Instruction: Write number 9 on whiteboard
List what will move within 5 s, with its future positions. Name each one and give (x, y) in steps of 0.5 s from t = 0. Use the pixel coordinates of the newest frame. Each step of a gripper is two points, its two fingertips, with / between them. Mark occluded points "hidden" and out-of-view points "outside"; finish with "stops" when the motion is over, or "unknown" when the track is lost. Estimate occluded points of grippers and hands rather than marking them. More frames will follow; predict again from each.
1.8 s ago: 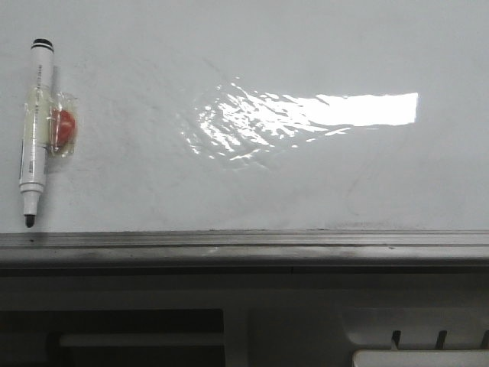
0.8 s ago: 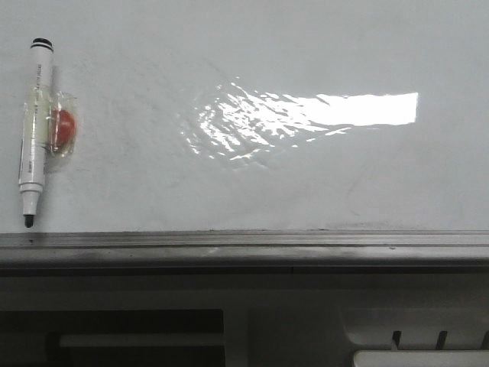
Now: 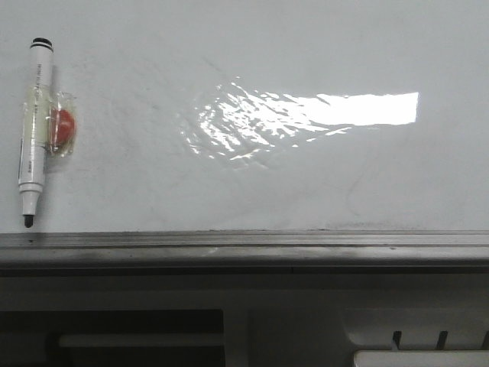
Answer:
white marker with taped red magnet: (40, 129) (40, 129) (40, 129) (40, 129) (42, 129) (54, 126) (108, 109) (148, 91) (169, 82) (237, 0) (249, 14)
left gripper: outside outside outside outside (42, 134)/(15, 126) (69, 156)/(33, 143) (109, 156)/(78, 133) (133, 145)/(102, 110) (137, 140)/(107, 96) (25, 1)/(0, 0) outside
right gripper: outside outside outside outside outside outside (410, 99)/(442, 107) (290, 63)/(337, 69) (212, 50)/(262, 55) outside outside

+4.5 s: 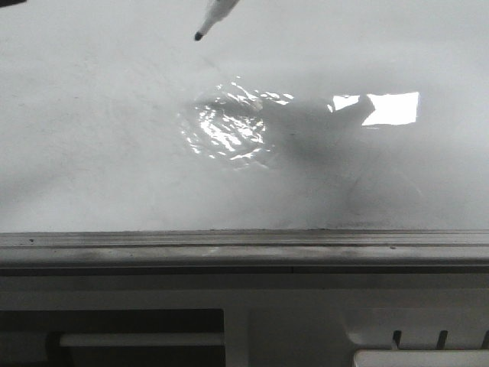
white marker with taped red magnet: (237, 0) (249, 14) (262, 26) (254, 40) (205, 64) (188, 78) (135, 74) (95, 87) (93, 110) (96, 111) (98, 112)
left gripper: (25, 1)/(0, 0) outside outside outside (120, 91)/(78, 58) (194, 158)/(145, 121) (151, 132)/(110, 112) (118, 130)/(82, 118) (115, 148)/(81, 138) outside outside
right gripper: outside outside (265, 3)/(294, 10) (261, 9)/(296, 18) (216, 15)/(263, 26) (196, 20)/(250, 33) (182, 20)/(262, 51) (173, 20)/(268, 61) (176, 24)/(270, 65) outside outside

